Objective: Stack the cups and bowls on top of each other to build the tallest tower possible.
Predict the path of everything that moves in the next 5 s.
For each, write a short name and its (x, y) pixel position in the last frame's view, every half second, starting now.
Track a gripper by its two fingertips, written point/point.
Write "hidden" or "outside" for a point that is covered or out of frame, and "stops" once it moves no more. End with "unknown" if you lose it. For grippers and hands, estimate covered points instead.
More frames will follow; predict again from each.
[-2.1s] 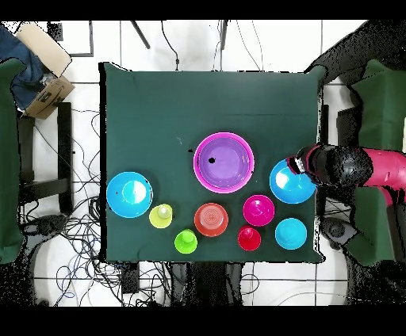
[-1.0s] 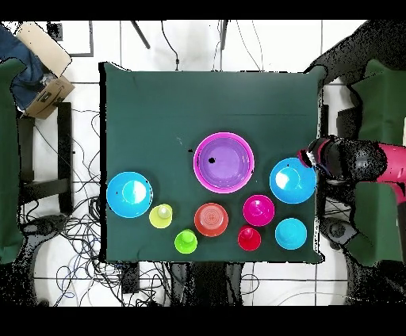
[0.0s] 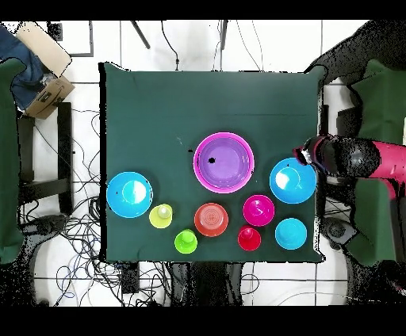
gripper: (296, 148)/(307, 142) (287, 149)/(297, 143) (285, 146)/(295, 141) (285, 146)/(295, 140) (285, 146)/(295, 140) (290, 146)/(301, 140) (298, 143)/(309, 137) (300, 143)/(312, 137) (303, 149)/(314, 143) (300, 155)/(312, 148) (300, 156)/(311, 150)

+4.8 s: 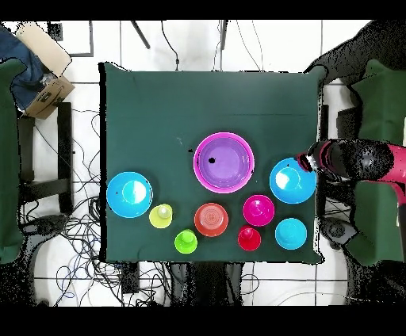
gripper: (300, 156)/(311, 149) (299, 156)/(311, 150) (299, 158)/(310, 152) (295, 162)/(306, 156) (296, 162)/(306, 156) (305, 163)/(315, 158) (311, 159)/(321, 153) (309, 158)/(320, 151) (304, 158)/(315, 150) (307, 161)/(317, 154) (303, 166)/(313, 159)

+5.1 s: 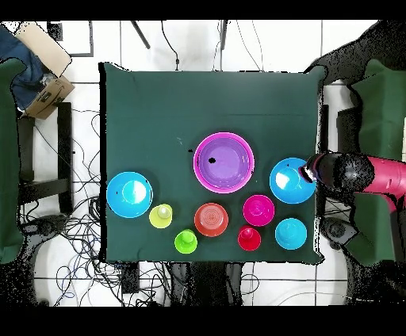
gripper: (303, 167)/(313, 159) (298, 167)/(307, 160) (295, 167)/(305, 160) (296, 165)/(306, 159) (294, 166)/(304, 160) (300, 164)/(311, 158) (315, 158)/(326, 151) (321, 157)/(332, 150) (318, 158)/(330, 151) (310, 163)/(321, 156) (308, 164)/(319, 157)

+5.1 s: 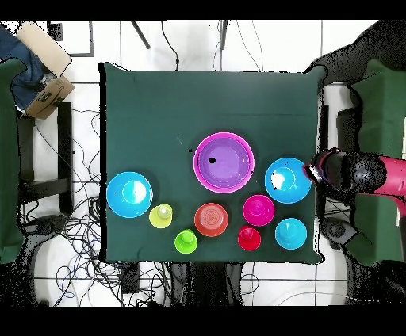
large blue bowl: (288, 181) (288, 181) (288, 181) (288, 181) (287, 181) (285, 182) (282, 181) (278, 178) (274, 176) stops
gripper: (307, 164)/(318, 157) (299, 164)/(309, 157) (295, 162)/(305, 155) (293, 164)/(303, 158) (286, 166)/(296, 160) (279, 164)/(289, 158) (277, 164)/(287, 158) (277, 164)/(287, 158) (281, 164)/(284, 161) stops

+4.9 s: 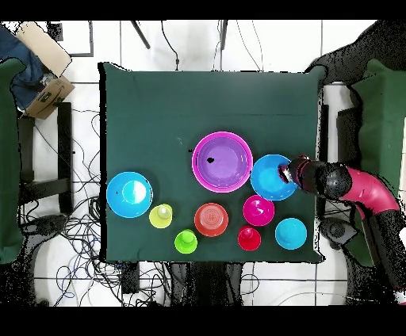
large blue bowl: (273, 178) (271, 177) (274, 176) (274, 169) (269, 175) (261, 185) (258, 190) (255, 193) (253, 197) (249, 198) (246, 200)
gripper: (281, 164)/(285, 162) (285, 165)/(285, 165) (287, 160)/(287, 160) (292, 150)/(292, 150) (287, 156)/(287, 156) (278, 170)/(278, 170) (275, 173)/(275, 173) (273, 177)/(273, 177) (270, 180)/(270, 180) (267, 181)/(267, 181) (263, 183)/(263, 183)

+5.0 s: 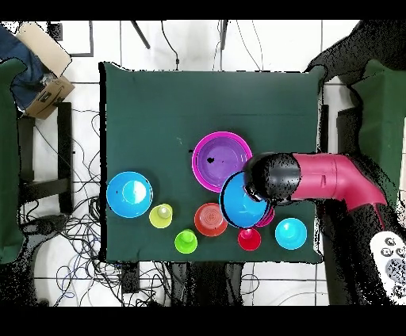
large blue bowl: (246, 200) (237, 199) (235, 198) (233, 193) (231, 194) (230, 201) (232, 208) (227, 207) (220, 200) (223, 192) (227, 188)
gripper: (263, 183)/(263, 183) (256, 184)/(256, 184) (252, 184)/(252, 184) (250, 178)/(250, 178) (247, 182)/(247, 182) (244, 187)/(244, 187) (243, 189)/(243, 189) (242, 192)/(242, 192) (239, 192)/(239, 192) (245, 181)/(245, 181) (249, 178)/(249, 178)

